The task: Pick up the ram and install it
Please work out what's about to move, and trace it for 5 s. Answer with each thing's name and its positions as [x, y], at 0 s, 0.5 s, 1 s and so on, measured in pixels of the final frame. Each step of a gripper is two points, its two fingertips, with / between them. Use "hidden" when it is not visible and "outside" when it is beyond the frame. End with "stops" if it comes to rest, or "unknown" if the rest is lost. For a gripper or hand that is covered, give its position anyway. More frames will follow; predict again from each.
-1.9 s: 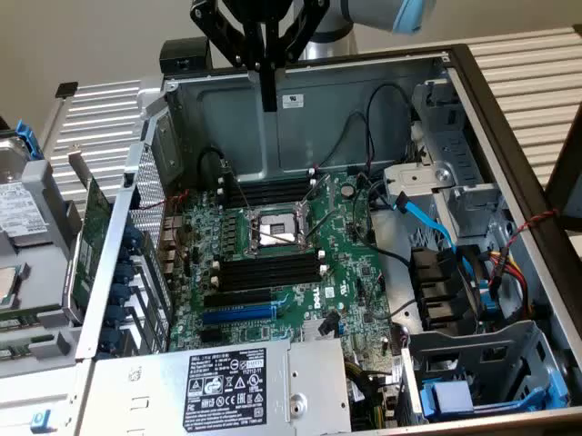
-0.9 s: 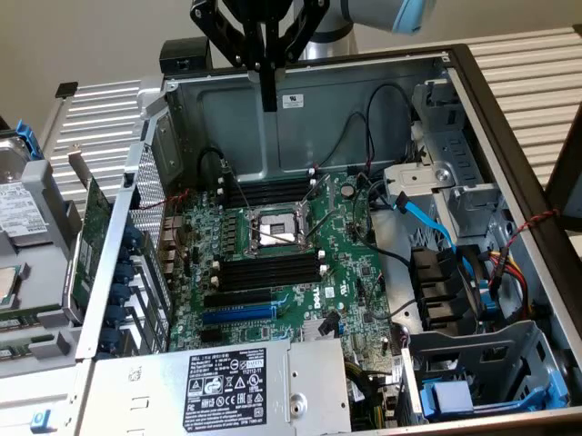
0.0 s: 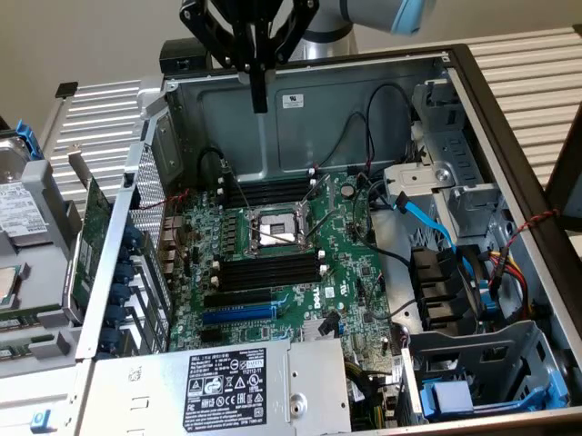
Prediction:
black robot gripper: [257, 113]/[265, 112] [239, 115]/[247, 114] [221, 118]/[229, 117] [201, 122]/[208, 121] [178, 125]/[185, 125] [155, 129]/[163, 128] [133, 133]/[140, 132] [110, 138]/[117, 137] [90, 143]/[97, 142] [71, 149]/[78, 148] [52, 155]/[59, 154]

